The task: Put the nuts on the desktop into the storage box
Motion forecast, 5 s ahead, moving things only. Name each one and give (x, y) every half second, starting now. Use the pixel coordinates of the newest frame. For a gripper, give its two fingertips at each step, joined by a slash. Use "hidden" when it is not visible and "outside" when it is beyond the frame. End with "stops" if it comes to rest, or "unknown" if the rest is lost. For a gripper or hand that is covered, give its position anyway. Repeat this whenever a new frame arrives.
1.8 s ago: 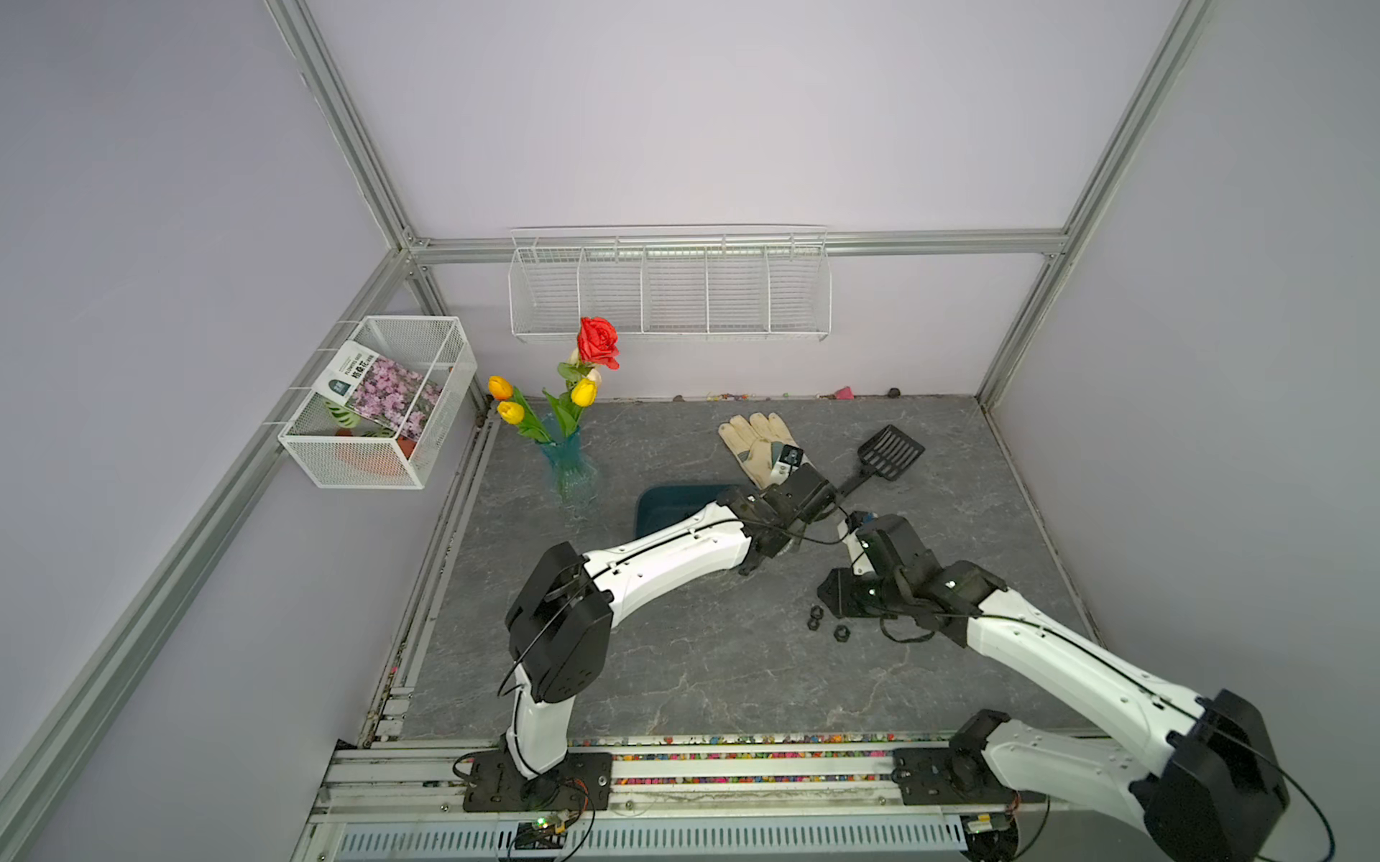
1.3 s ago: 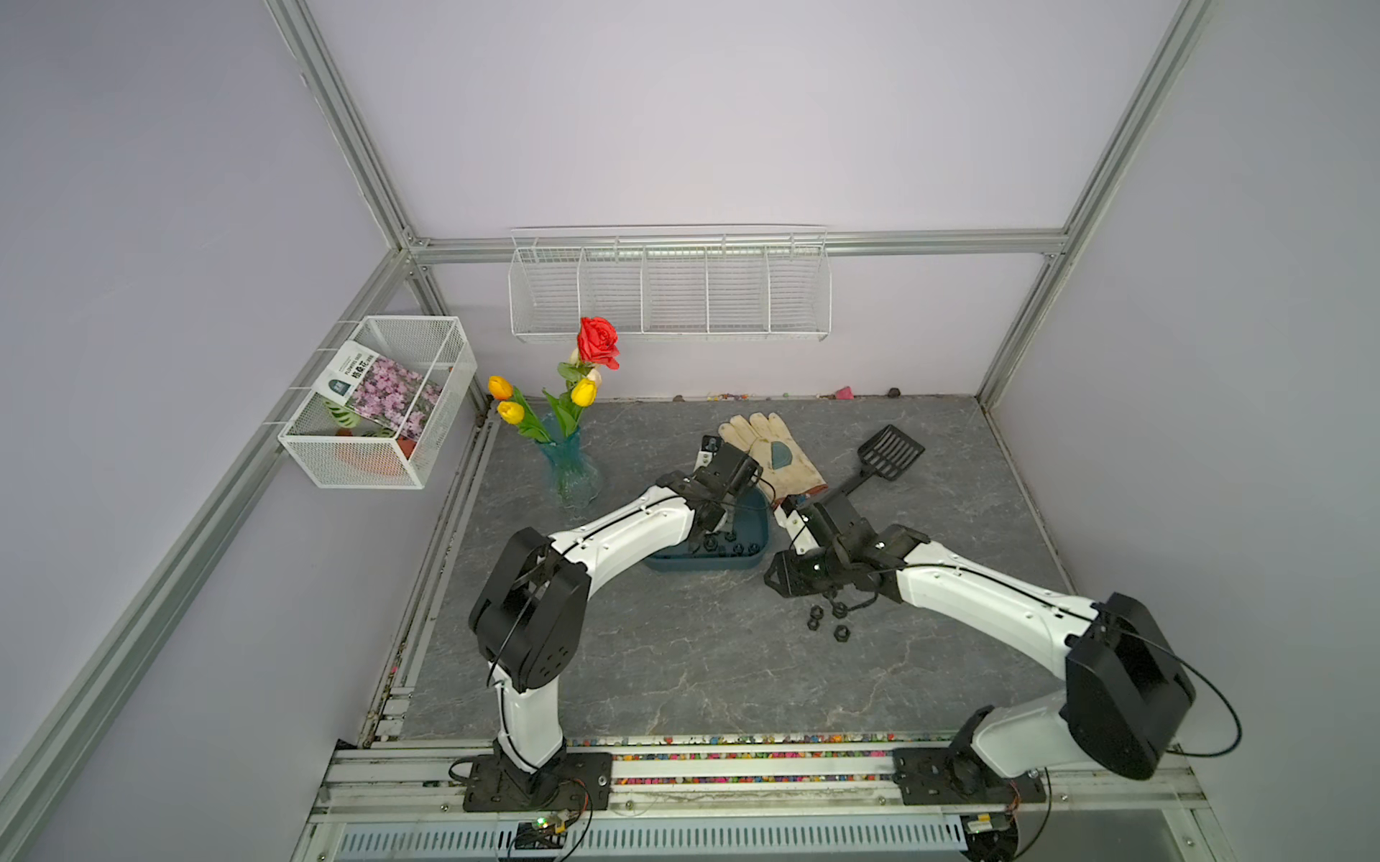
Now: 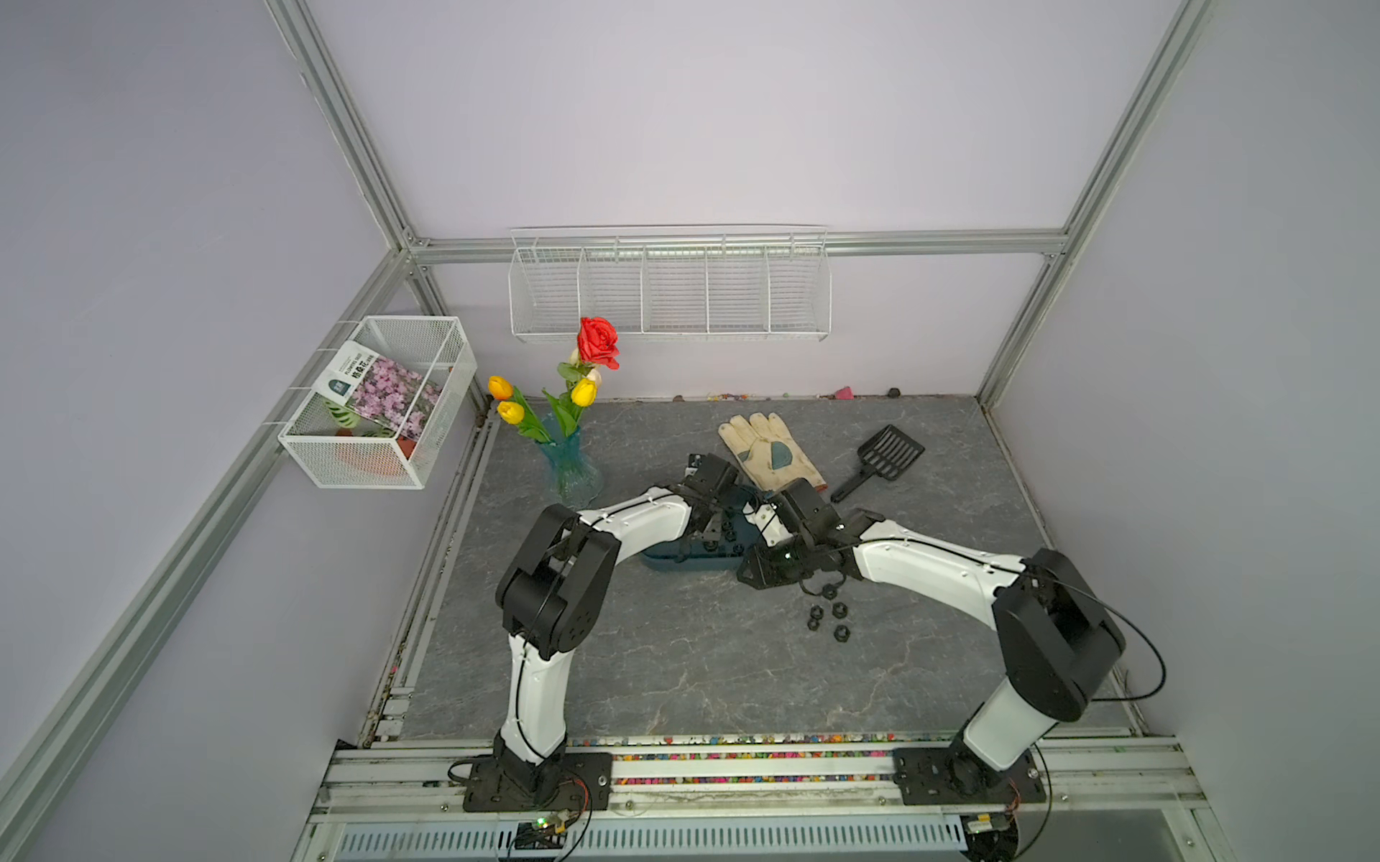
black nut: (830, 590) (830, 590) (830, 590) (830, 590) (830, 590) (830, 590) (830, 590) (829, 585) (794, 559) (738, 531) (715, 525)
left gripper: (699, 539)/(718, 539) (714, 534)/(733, 534) (774, 562)/(793, 560) (822, 586)/(841, 581) (822, 593)/(841, 589) (824, 595)/(840, 590) (826, 595)/(837, 590) (825, 589)/(836, 585) (790, 560)/(801, 557) (734, 530)/(744, 529) (711, 524)/(722, 524)
right gripper: (737, 571)/(746, 582) (755, 571)/(763, 584) (817, 606)/(824, 622) (866, 635)/(873, 654) (864, 640)/(870, 659) (860, 640)/(866, 657) (857, 637)/(864, 655) (852, 633)/(860, 650) (823, 608)/(829, 624) (782, 575)/(789, 589) (754, 562)/(763, 575)

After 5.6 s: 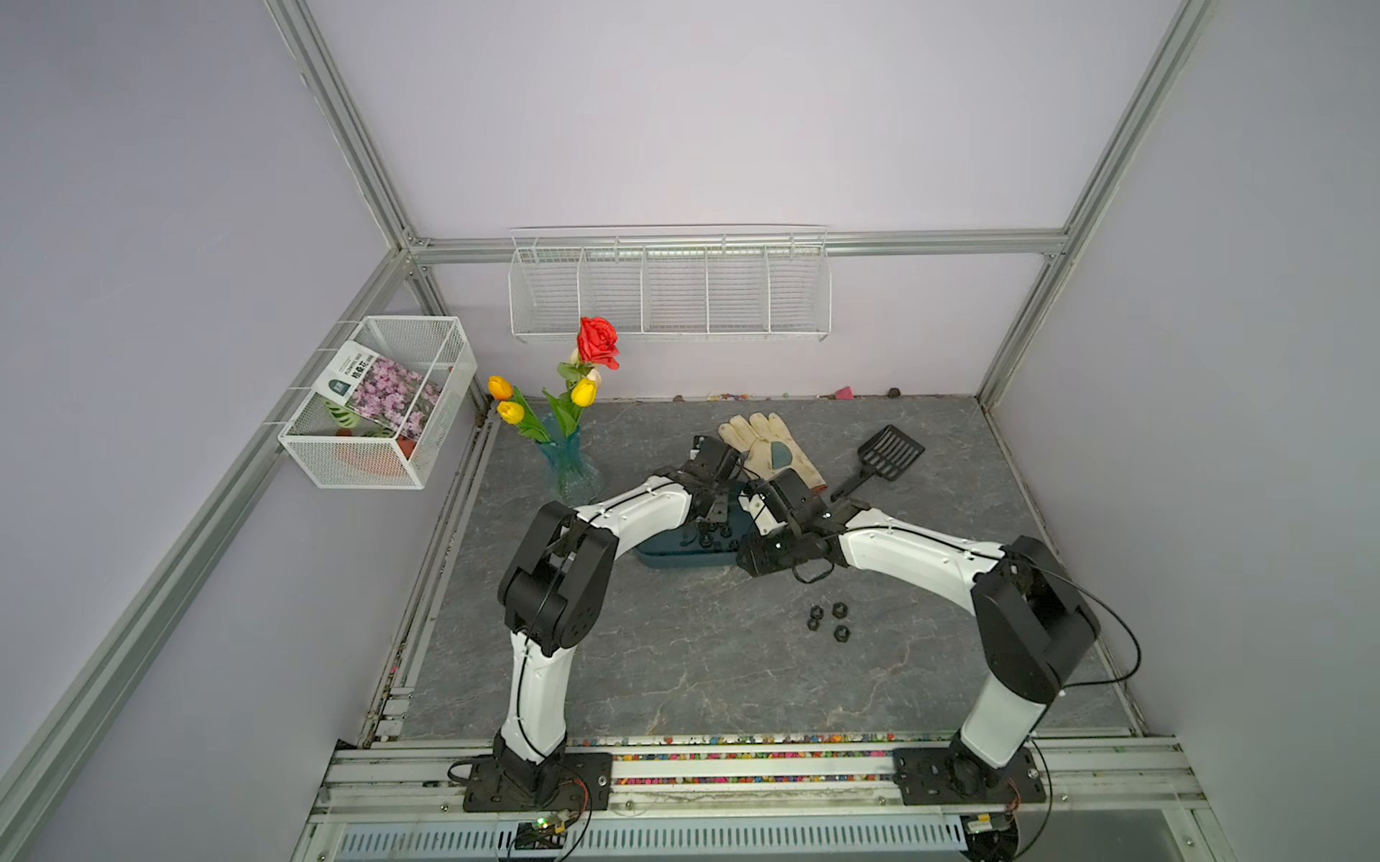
black nut: (839, 610) (839, 610) (839, 610) (839, 610) hidden hidden (839, 610) (838, 608) (811, 587) (769, 557) (738, 539)
left gripper: (701, 528)/(712, 528) (699, 532)/(716, 532) (696, 530)/(716, 530) (727, 532)/(746, 531) (756, 570)/(773, 564) (773, 624)/(788, 613) (777, 643)/(792, 629) (778, 646)/(793, 631) (760, 631)/(776, 617) (728, 606)/(746, 594) (706, 589)/(726, 578)
right gripper: (735, 556)/(744, 569) (735, 556)/(744, 569) (742, 558)/(750, 571) (781, 575)/(791, 587) (822, 606)/(834, 614) (831, 615)/(847, 618) (831, 612)/(846, 614) (832, 608)/(844, 610) (807, 587)/(818, 589) (765, 555)/(776, 559) (733, 537)/(744, 541)

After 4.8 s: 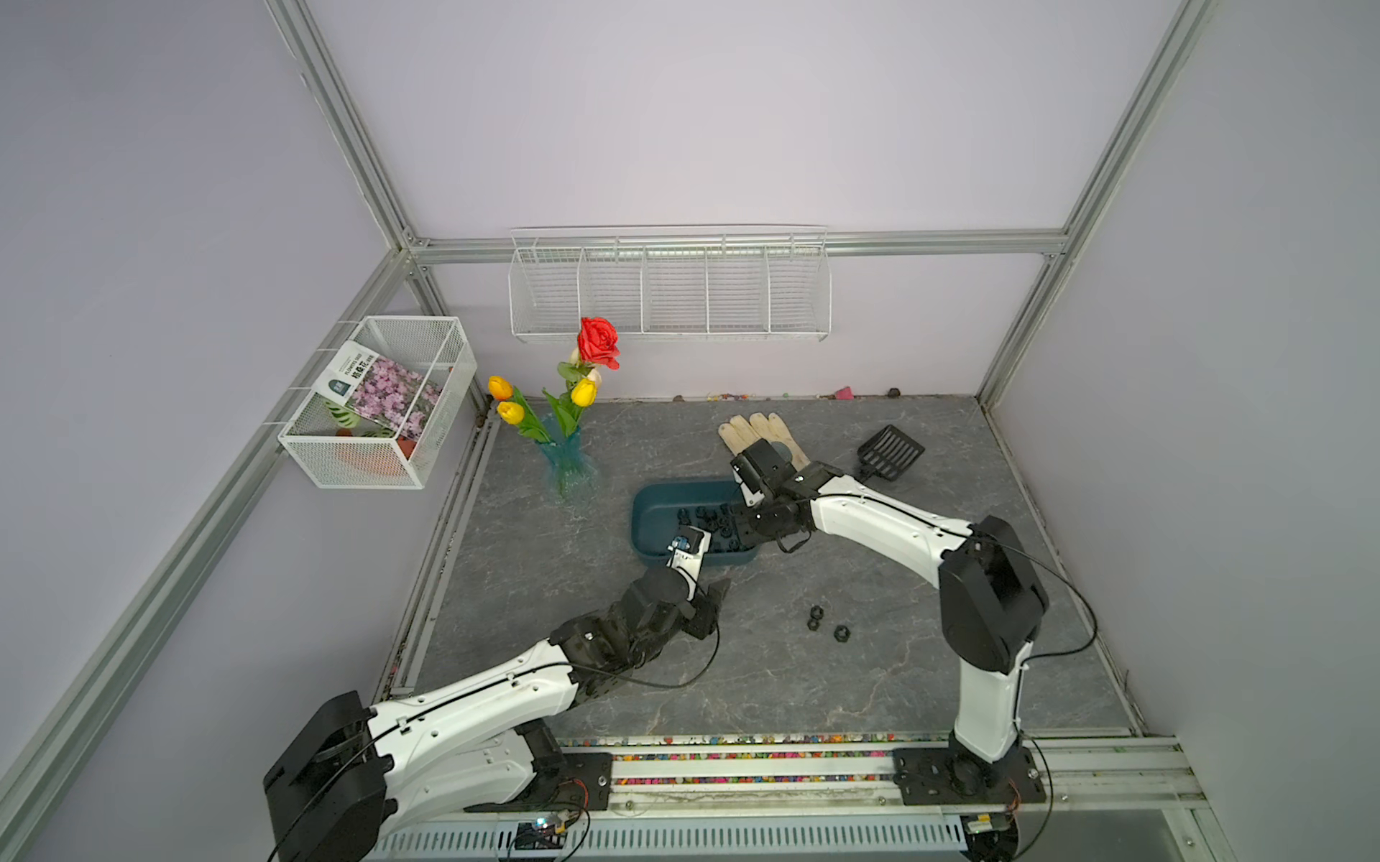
black nut: (841, 634) (841, 634) (841, 634) (841, 634) (841, 634) (841, 634) (841, 634) (841, 634) (841, 634) (841, 634) (822, 611)
left gripper: (709, 590)/(729, 580) (702, 587)/(721, 577) (699, 586)/(718, 576) (701, 588)/(720, 577) (699, 586)/(720, 578) (729, 610)/(755, 603) (770, 653)/(791, 638) (776, 656)/(796, 640) (782, 659)/(802, 642) (783, 659)/(802, 642) (767, 636)/(787, 622)
right gripper: (740, 537)/(750, 541) (724, 537)/(735, 541) (718, 537)/(729, 541) (714, 537)/(731, 541) (724, 517)/(742, 524) (798, 573)/(815, 575) (826, 634)/(843, 636) (829, 634)/(845, 636) (832, 634)/(847, 636) (834, 634)/(846, 636) (817, 611)/(828, 613)

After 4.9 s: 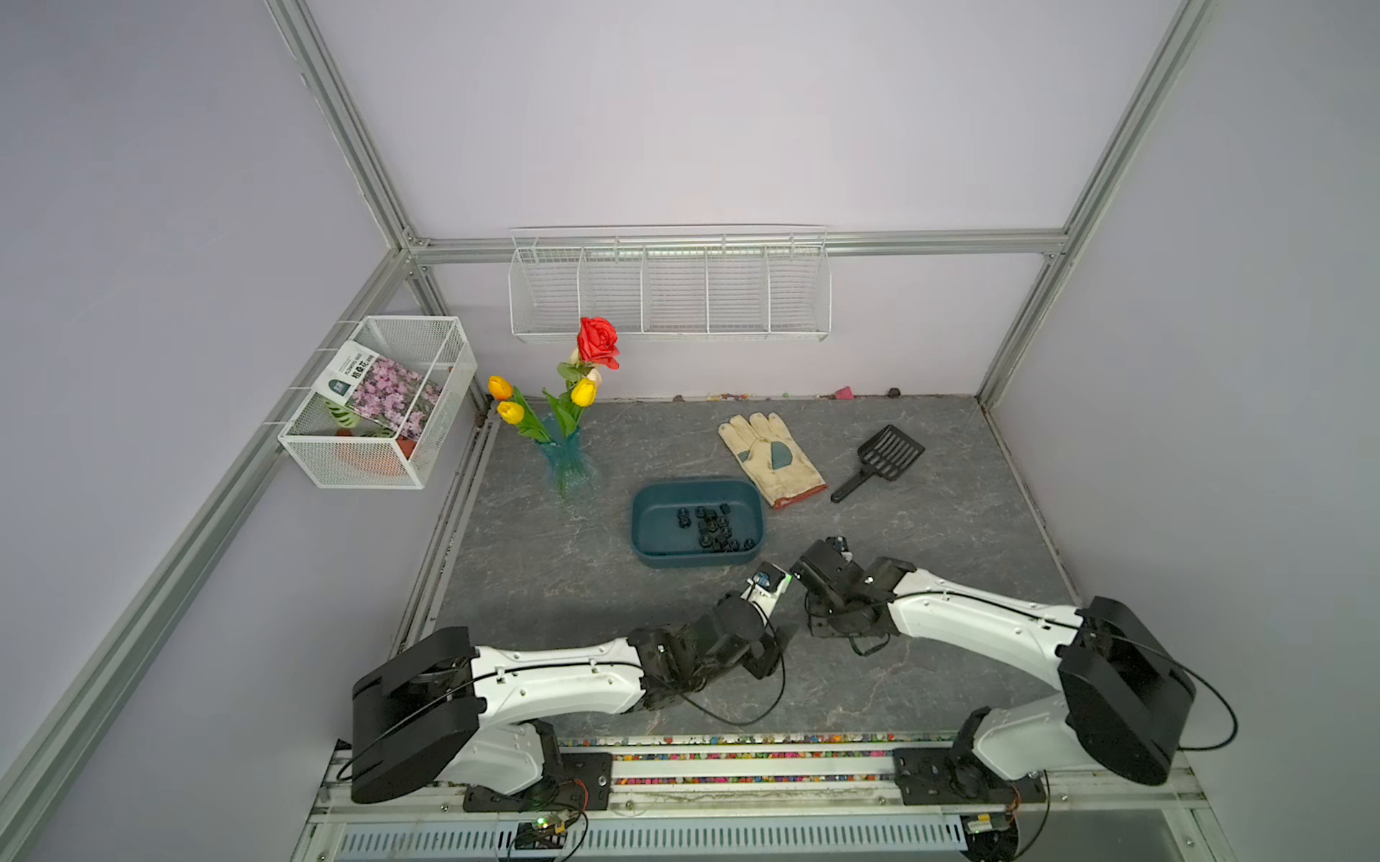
black nut: (830, 621) (787, 571) (750, 544) (733, 540) stops
left gripper: (774, 644)/(793, 629) (740, 603)/(760, 591) (716, 580)/(736, 570) (709, 574)/(729, 565) (709, 573)/(729, 565) (709, 573)/(729, 565) (719, 589)/(739, 579) (730, 608)/(752, 598) (742, 627)/(765, 616) (747, 634)/(770, 622) (752, 640)/(774, 628)
right gripper: (826, 621)/(837, 623) (783, 571)/(793, 574) (746, 543)/(757, 546) (728, 538)/(739, 543) (723, 539)/(734, 543) (719, 539)/(735, 543) (742, 552)/(759, 556) (772, 569)/(789, 572) (802, 586)/(819, 588) (804, 596)/(821, 598) (805, 606)/(823, 608)

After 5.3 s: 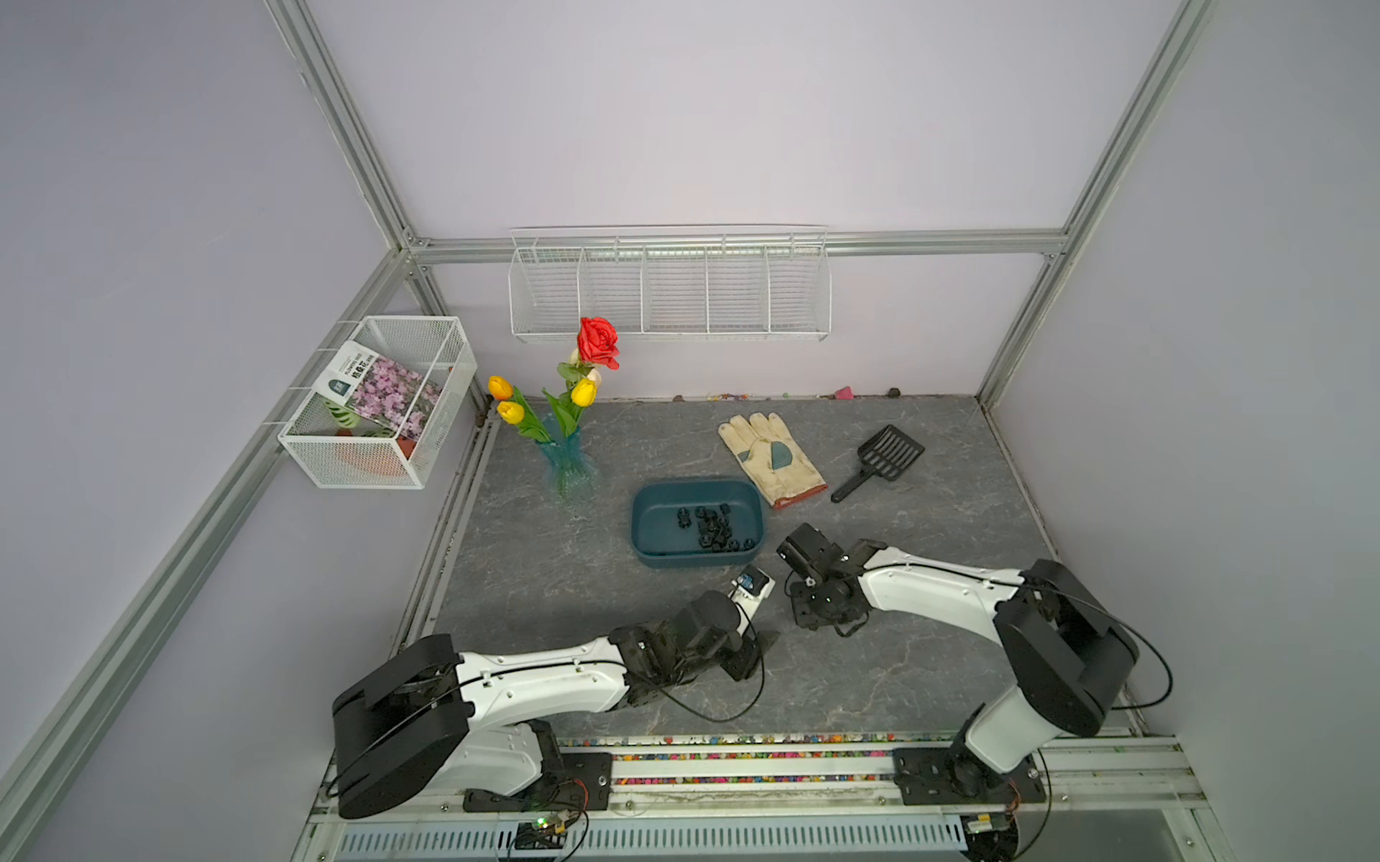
black nut: (817, 612) (817, 612) (810, 607) (783, 571) (751, 538) (728, 536) stops
left gripper: (755, 644)/(776, 631) (755, 644)/(776, 631) (753, 641)/(774, 628) (733, 612)/(755, 600) (713, 583)/(734, 573) (705, 573)/(724, 565) (705, 573)/(724, 565) (705, 573)/(724, 565) (724, 594)/(747, 586) (741, 622)/(767, 613) (753, 655)/(776, 644)
right gripper: (806, 612)/(824, 614) (810, 612)/(822, 614) (806, 607)/(816, 609) (778, 570)/(789, 573) (747, 535)/(757, 540) (723, 533)/(734, 538) (719, 537)/(731, 541) (716, 537)/(733, 541) (746, 555)/(763, 558) (777, 584)/(794, 586) (803, 625)/(820, 627)

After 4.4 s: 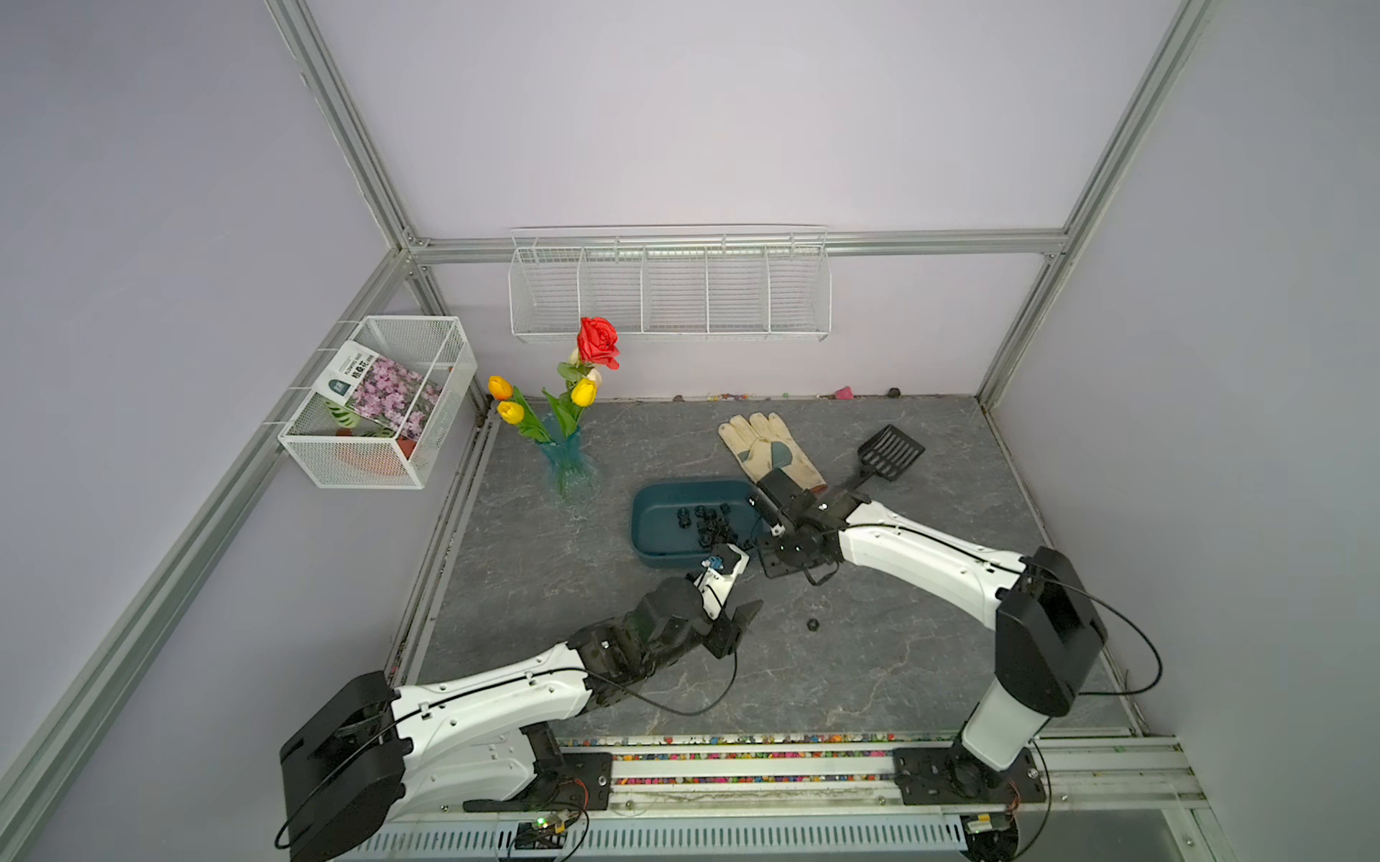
black nut: (813, 625) (813, 625) (813, 625) (813, 625) (807, 620) (785, 587) (753, 543) (727, 536) stops
left gripper: (737, 610)/(763, 601) (753, 655)/(776, 644) (753, 653)/(776, 642) (753, 653)/(776, 642) (752, 649)/(775, 638) (737, 625)/(760, 614) (710, 589)/(731, 579) (690, 574)/(711, 565) stops
right gripper: (768, 569)/(785, 571) (802, 625)/(819, 627) (804, 625)/(822, 627) (808, 625)/(819, 627) (803, 620)/(814, 622) (781, 587)/(792, 589) (749, 542)/(760, 545) (723, 534)/(734, 538) (716, 532)/(730, 537) (715, 530)/(732, 535) (720, 522)/(737, 526)

